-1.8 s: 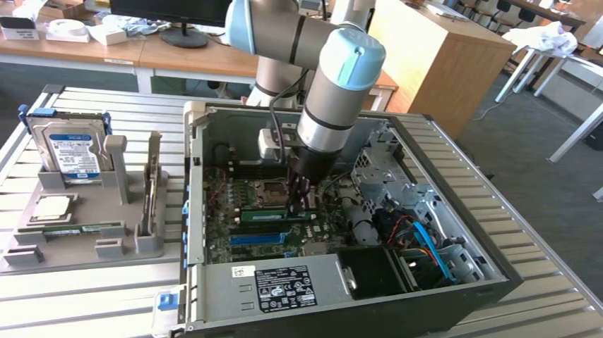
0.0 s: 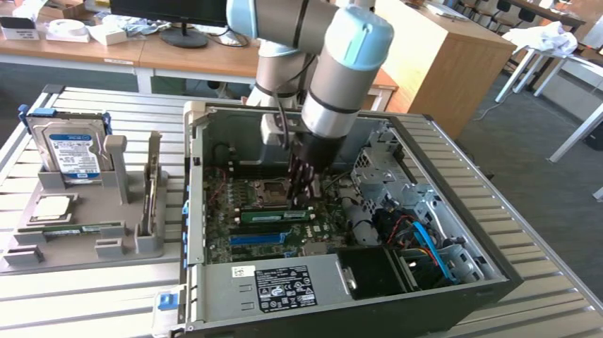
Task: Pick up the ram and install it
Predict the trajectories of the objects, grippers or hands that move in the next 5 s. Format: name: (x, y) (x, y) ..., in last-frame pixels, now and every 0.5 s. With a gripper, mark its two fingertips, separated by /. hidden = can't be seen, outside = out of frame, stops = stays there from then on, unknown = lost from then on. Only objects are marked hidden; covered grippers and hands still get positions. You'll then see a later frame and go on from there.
gripper: (291, 202)/(293, 211) (294, 194)/(296, 203) (296, 186)/(298, 196) (298, 180)/(301, 189) (300, 174)/(302, 183) (301, 169)/(304, 178) (302, 166)/(305, 175) (302, 166)/(305, 175) (302, 166)/(305, 175) (303, 168)/(304, 173) (303, 170)/(303, 171)

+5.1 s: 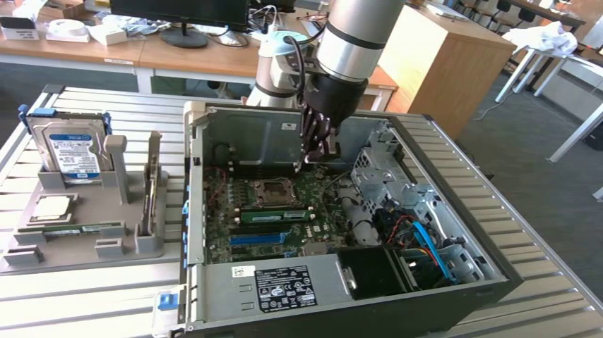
gripper: (303, 170)/(303, 171) (303, 170)/(304, 171) (303, 170)/(303, 171) (305, 171)/(305, 171) (309, 171)/(309, 171) (313, 171)/(313, 171) (318, 171)/(318, 171) stops

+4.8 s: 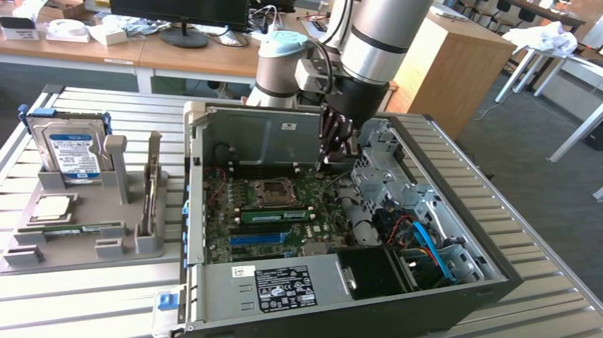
gripper: (322, 171)/(322, 171) (322, 172)/(322, 172) (321, 175)/(321, 175) (320, 178)/(320, 178) (319, 180)/(319, 180) (319, 181)/(319, 181) (318, 183)/(318, 183) stops

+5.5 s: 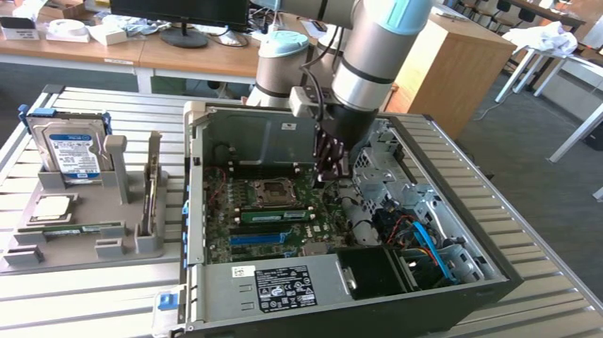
gripper: (316, 188)/(316, 188) (316, 189)/(316, 189) (316, 190)/(316, 190) (315, 191)/(315, 191) (315, 192)/(315, 192) (314, 193)/(315, 193) (314, 194)/(314, 194) (314, 195)/(314, 195) stops

